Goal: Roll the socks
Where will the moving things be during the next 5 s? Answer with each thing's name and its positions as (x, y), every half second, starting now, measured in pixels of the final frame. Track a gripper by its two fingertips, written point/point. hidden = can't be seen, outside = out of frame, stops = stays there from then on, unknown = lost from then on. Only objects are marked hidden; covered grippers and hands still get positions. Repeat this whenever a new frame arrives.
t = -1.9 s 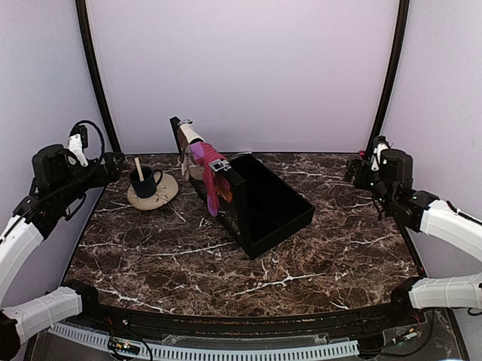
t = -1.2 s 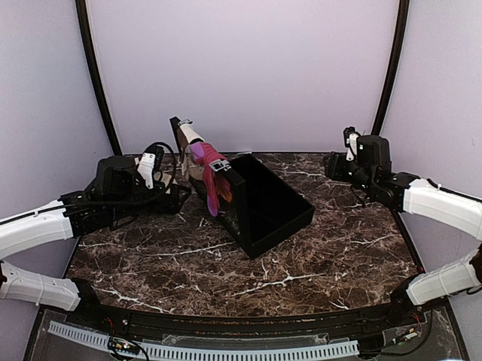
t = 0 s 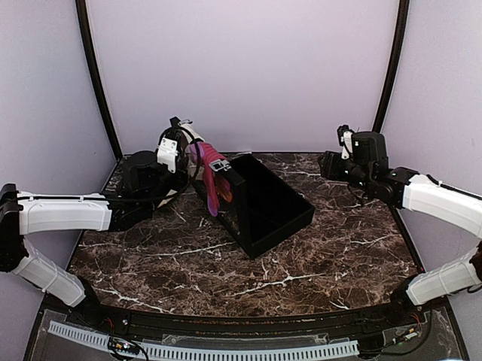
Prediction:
beige and brown sock: (188, 147) (182, 130) (165, 113) (106, 144) (135, 194) (155, 235) (160, 247) (165, 252) stops
robot's left gripper: (179, 156)/(187, 158) (166, 136)/(166, 136) (141, 93)/(142, 93) (83, 106)/(84, 106) (124, 163)/(124, 163) (133, 220)/(146, 220) (115, 223)/(137, 216) (117, 210)/(140, 203) (116, 206)/(139, 200) (119, 193)/(143, 187) (146, 178)/(171, 180)
robot's right gripper: (319, 159)/(335, 161) (315, 155)/(332, 157) (313, 154)/(331, 155) (303, 150)/(322, 149) (260, 154)/(288, 146) (198, 208)/(231, 190) (189, 227)/(220, 209) (200, 208)/(227, 194) (193, 208)/(216, 192) (161, 220)/(184, 193) (187, 166)/(224, 138)

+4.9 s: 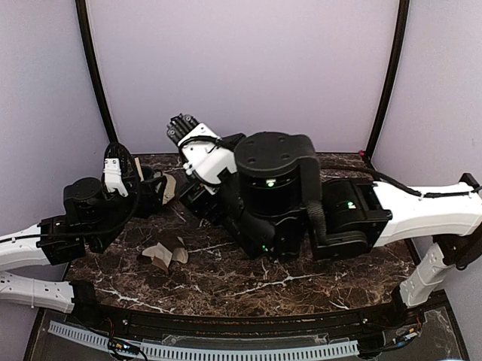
magenta, purple and orange sock: hidden (212, 174) (212, 174) (211, 174) (210, 171) (208, 168) (195, 150) (143, 146) (133, 166) (162, 223) (170, 236)
robot's left gripper: (141, 178)/(166, 179) (182, 182)/(206, 196) (197, 190)/(228, 207) (188, 178)/(218, 188) (189, 177)/(208, 182) (193, 176)/(194, 176) (163, 148)/(163, 148) (107, 124)/(108, 124) (115, 137)/(115, 137) (150, 191)/(151, 191) (155, 214)/(156, 214)
robot's right gripper: (178, 174)/(213, 144) (237, 150)/(274, 131) (250, 145)/(285, 132) (248, 147)/(281, 133) (243, 151)/(275, 137) (244, 150)/(276, 137) (244, 152)/(276, 138) (252, 162)/(281, 149) (279, 155)/(309, 147) (285, 174)/(311, 165) (277, 181)/(300, 171)

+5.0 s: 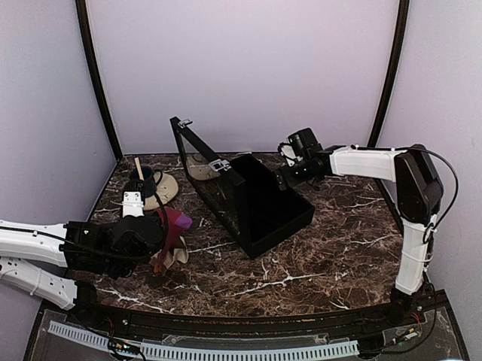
magenta, purple and orange sock: (169, 235) (182, 262) stops
black box with glass lid: (241, 196) (241, 196) (241, 196) (241, 196) (242, 195) (244, 195) (252, 189) (252, 179) (246, 173) (242, 170) (228, 162)
robot's left gripper: (155, 214)/(156, 214) (146, 220)/(165, 219) (143, 217)/(162, 216) (142, 216)/(162, 215) (144, 214)/(163, 213) (145, 212)/(165, 211) (144, 209)/(164, 209) (132, 202)/(150, 203) (134, 202)/(152, 206) (137, 203)/(155, 207) (132, 204)/(150, 207)
robot's right gripper: (277, 181)/(300, 171) (278, 186)/(299, 178) (277, 191)/(293, 184) (278, 191)/(290, 187) (281, 190)/(286, 189) (282, 193)/(285, 193) (297, 201)/(299, 202) (300, 208)/(302, 209) (281, 210)/(283, 211) (273, 207)/(274, 209) (253, 193)/(257, 199)

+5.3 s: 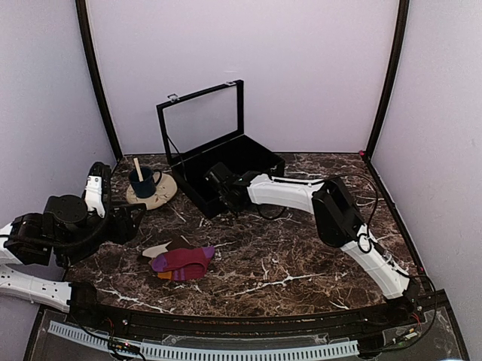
robot's left gripper: (128, 204)/(146, 207) (128, 204)/(146, 208) (137, 218)/(155, 222) (131, 240)/(148, 238) (132, 248)/(149, 246) (133, 249)/(149, 247) (133, 252)/(149, 250) (137, 253)/(153, 251) (155, 254)/(173, 254) (168, 255)/(185, 254) (171, 263)/(185, 263)
robot's right gripper: (239, 186)/(245, 196) (245, 178)/(255, 195) (244, 178)/(261, 191) (188, 252)/(210, 240) (185, 267)/(203, 253) (192, 272)/(208, 259) (200, 261)/(210, 252) (210, 261)/(213, 259) (222, 261)/(225, 260) (219, 258)/(232, 252) (200, 235)/(216, 232)

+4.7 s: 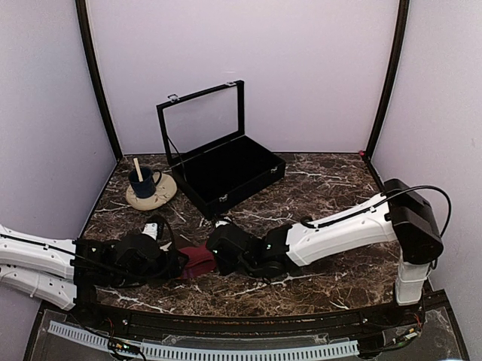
beige and brown sock: (165, 253) (165, 253) (165, 253) (169, 252) (175, 253) (184, 255) (191, 256) (201, 254) (180, 255) (175, 257) (175, 257)
magenta, purple and orange sock: (193, 262) (191, 262) (190, 262) (192, 263) (200, 265) (214, 268) (228, 268) (241, 266) stops
robot's left gripper: (171, 258)/(188, 258) (171, 266)/(183, 265) (172, 270)/(182, 270) (173, 268)/(184, 268) (174, 268)/(186, 268) (182, 268)/(196, 269) (183, 268)/(199, 268) (192, 263)/(206, 263) (163, 263)/(179, 261) (168, 247)/(186, 244) (199, 249)/(214, 248)
robot's right gripper: (216, 252)/(231, 246) (195, 239)/(211, 237) (202, 258)/(217, 256) (211, 262)/(220, 262) (218, 265)/(225, 264) (236, 264)/(240, 264) (252, 266)/(256, 267) (265, 262)/(269, 263) (270, 265)/(275, 267) (250, 269)/(267, 274) (258, 255)/(279, 259)

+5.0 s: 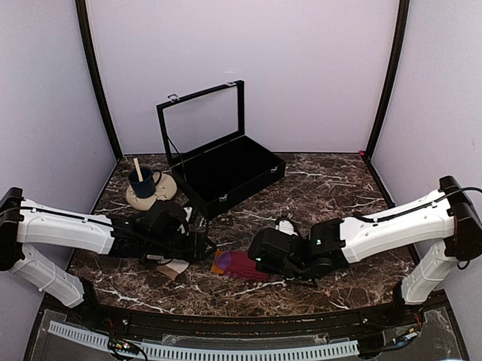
magenta, purple and orange sock: (242, 266) (246, 265) (246, 265) (243, 265) (241, 271) (237, 271) stops
robot's left gripper: (202, 248)/(216, 248) (224, 257)/(226, 257) (225, 273)/(225, 273) (221, 287)/(221, 287) (224, 282)/(224, 282) (217, 273)/(218, 273) (216, 264)/(216, 264) (182, 252)/(190, 255) (176, 247)/(186, 251) stops
robot's right gripper: (259, 254)/(279, 258) (278, 241)/(284, 241) (270, 246)/(273, 246) (268, 253)/(272, 253) (266, 265)/(269, 265) (259, 280)/(263, 280) (245, 287)/(249, 287) (249, 282)/(264, 275) (231, 301)/(241, 282) (235, 306)/(240, 284) (239, 302)/(242, 284)

